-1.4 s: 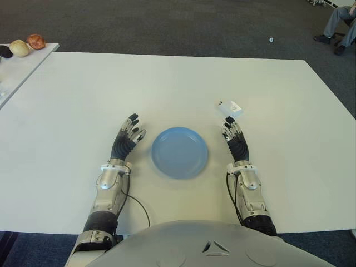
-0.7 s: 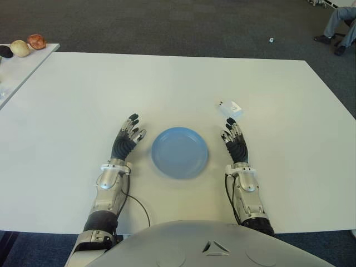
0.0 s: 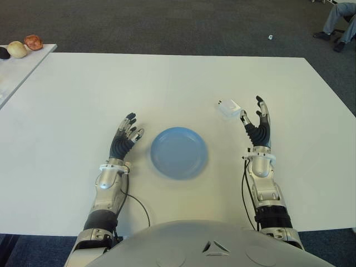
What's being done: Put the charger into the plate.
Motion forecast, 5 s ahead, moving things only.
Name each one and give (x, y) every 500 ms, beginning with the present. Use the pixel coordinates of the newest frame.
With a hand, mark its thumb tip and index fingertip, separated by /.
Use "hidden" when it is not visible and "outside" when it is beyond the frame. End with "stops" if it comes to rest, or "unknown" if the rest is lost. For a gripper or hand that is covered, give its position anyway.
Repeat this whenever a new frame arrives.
left robot hand: (142, 130)/(133, 113) (143, 130)/(133, 114) (143, 130)/(133, 114) (144, 130)/(133, 114) (144, 131)/(134, 115) (144, 132)/(134, 116) (143, 134)/(134, 117) (143, 135)/(133, 118) stops
right robot hand: (243, 111)/(258, 96) (233, 110)/(249, 95) (224, 109)/(240, 93) (215, 108)/(232, 91) (214, 112)/(229, 99) (214, 113)/(228, 100) (214, 114)/(228, 100) (214, 114)/(228, 100) (214, 116)/(227, 100) (216, 119)/(227, 101) (217, 122)/(226, 103)

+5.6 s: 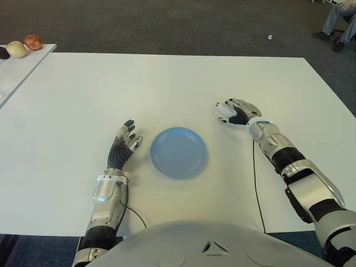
white charger: (227, 110) (228, 111) (228, 116) (228, 119) (228, 122) (229, 124) (233, 123) (237, 121) stops
right robot hand: (218, 119)/(226, 102) (220, 119)/(226, 103) (220, 123)/(225, 107) (220, 127)/(225, 110) (221, 131)/(225, 113) (222, 133)/(227, 115) (225, 128)/(236, 111) (228, 123)/(245, 108) (228, 121)/(247, 108) (226, 122)/(244, 109) (224, 123)/(240, 111)

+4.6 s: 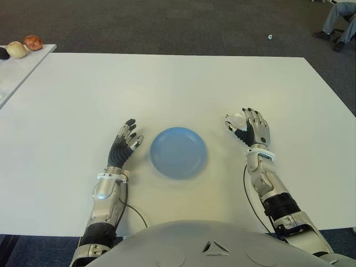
white charger: (238, 121) (237, 122) (236, 122) (233, 119) (232, 117) (231, 116) (230, 116) (229, 116) stops
right robot hand: (226, 122)/(243, 109) (223, 123)/(239, 111) (220, 124)/(235, 113) (218, 121)/(234, 111) (218, 118)/(233, 108) (218, 117)/(233, 107) (217, 117)/(232, 107) (215, 119)/(230, 108) (214, 120)/(227, 109) (216, 114)/(231, 102) (213, 112)/(229, 98)

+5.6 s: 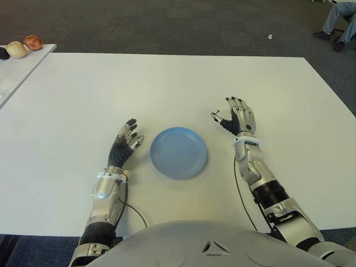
right robot hand: (211, 113)/(227, 98) (212, 114)/(228, 102) (214, 115)/(230, 104) (216, 116)/(231, 106) (216, 118)/(232, 108) (215, 121)/(233, 110) (214, 122)/(232, 111) stops

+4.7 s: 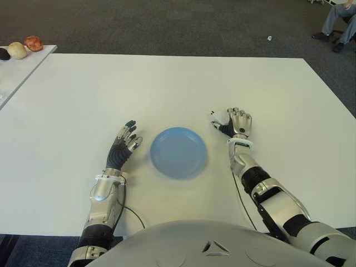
white charger: (223, 117) (224, 117) (225, 117) (225, 117) (225, 118) (226, 118) (226, 108) (219, 103) (208, 111) (198, 121) (188, 131)
right robot hand: (211, 122)/(229, 110) (212, 123)/(231, 111) (213, 123)/(232, 111) (213, 124)/(232, 112) (214, 125)/(232, 113) (217, 127)/(234, 111) (217, 119)/(234, 100) (209, 116)/(227, 94) (199, 124)/(216, 101) (190, 134)/(205, 110) (181, 144)/(194, 120)

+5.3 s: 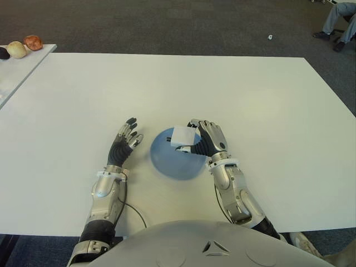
white charger: (183, 137) (180, 142) (180, 145) (182, 149) stops
right robot hand: (176, 149)/(188, 125) (173, 154)/(185, 131) (172, 155)/(184, 131) (173, 153)/(183, 130) (173, 149)/(182, 128) (174, 146)/(181, 126) (192, 134)/(205, 114) (211, 123)/(229, 103) (217, 119)/(237, 100) (217, 122)/(234, 104) (216, 124)/(231, 108)

